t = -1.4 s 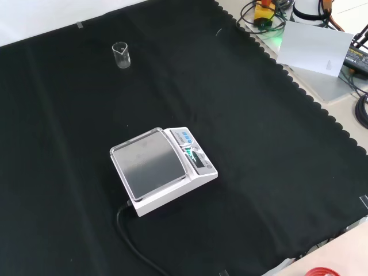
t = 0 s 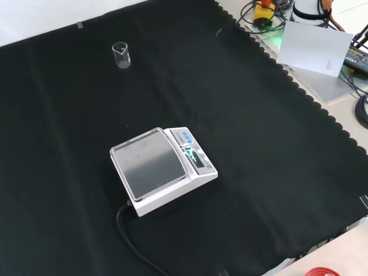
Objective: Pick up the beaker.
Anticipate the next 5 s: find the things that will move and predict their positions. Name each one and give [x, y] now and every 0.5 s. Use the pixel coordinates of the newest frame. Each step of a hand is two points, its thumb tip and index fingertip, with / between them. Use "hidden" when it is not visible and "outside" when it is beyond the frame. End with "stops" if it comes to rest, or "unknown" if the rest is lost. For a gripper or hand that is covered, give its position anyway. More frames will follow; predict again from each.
white robot hand: outside outside outside outside outside [135, 19]/[111, 10] [134, 36]/[103, 24] [138, 45]/[108, 36] [138, 48]/[109, 41] [141, 37]/[112, 27] [144, 40]/[113, 30]

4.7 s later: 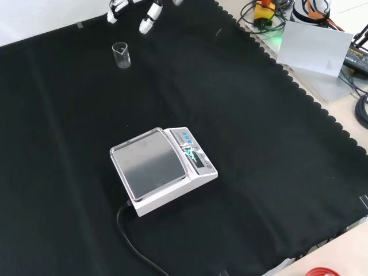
small glass beaker: [121, 55] [121, 55] [121, 55] [121, 55] [121, 55] [121, 55] [121, 55] [120, 53] [119, 48] [119, 40] [122, 37]
white robot hand: [143, 32]/[113, 22] [146, 43]/[113, 34] [143, 48]/[110, 41] [135, 51]/[103, 45] [136, 56]/[106, 53] [133, 58]/[110, 58] [129, 58]/[113, 58] [127, 56]/[112, 56] [127, 51]/[111, 50] [127, 43]/[112, 42] [131, 40]/[114, 40]

